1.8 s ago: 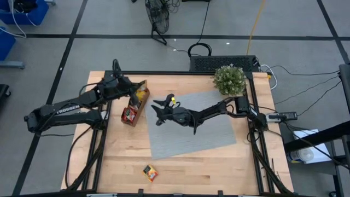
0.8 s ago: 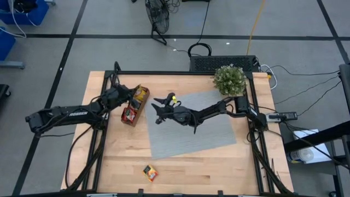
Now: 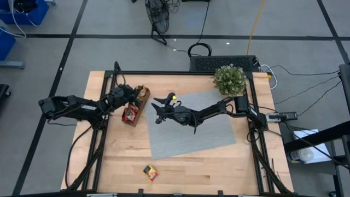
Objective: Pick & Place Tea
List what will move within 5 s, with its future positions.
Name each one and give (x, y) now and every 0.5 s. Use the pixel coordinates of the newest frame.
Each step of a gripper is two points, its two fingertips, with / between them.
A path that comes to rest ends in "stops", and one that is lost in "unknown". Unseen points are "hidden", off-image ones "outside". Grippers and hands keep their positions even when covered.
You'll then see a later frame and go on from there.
orange and yellow tea packet: (150, 173) (150, 173) (150, 173) (150, 173) (150, 173) (150, 173) (151, 173) (152, 172) hidden hidden (138, 96)
robot's left gripper: (141, 90)/(141, 90) (140, 88)/(143, 90) (139, 83)/(143, 86) (149, 123)/(148, 128) (142, 152)/(140, 158) (147, 160)/(145, 166) (149, 167)/(147, 173) (148, 168)/(147, 171) (148, 163)/(148, 163) (135, 96)/(135, 96) (139, 87)/(139, 87)
robot's right gripper: (151, 102)/(153, 98) (151, 102)/(153, 98) (152, 103)/(153, 99) (156, 103)/(158, 99) (156, 114)/(158, 111) (159, 118)/(161, 114) (160, 118)/(162, 114) (160, 118)/(162, 114) (160, 118)/(162, 114) (160, 116)/(162, 112) (161, 113)/(163, 110)

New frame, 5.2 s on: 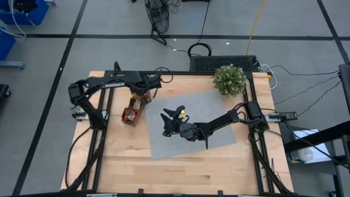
robot's left gripper: (139, 90)/(139, 90) (136, 90)/(136, 90) (138, 92)/(139, 92) (134, 88)/(135, 91) (147, 90)/(148, 93) (141, 117)/(140, 120) (136, 118)/(135, 121) (134, 115)/(134, 117) stops
robot's right gripper: (161, 113)/(163, 109) (161, 113)/(163, 109) (161, 113)/(163, 109) (161, 113)/(163, 109) (161, 122)/(163, 117) (205, 114)/(206, 110) (216, 119)/(217, 116) (226, 117)/(225, 113) stops

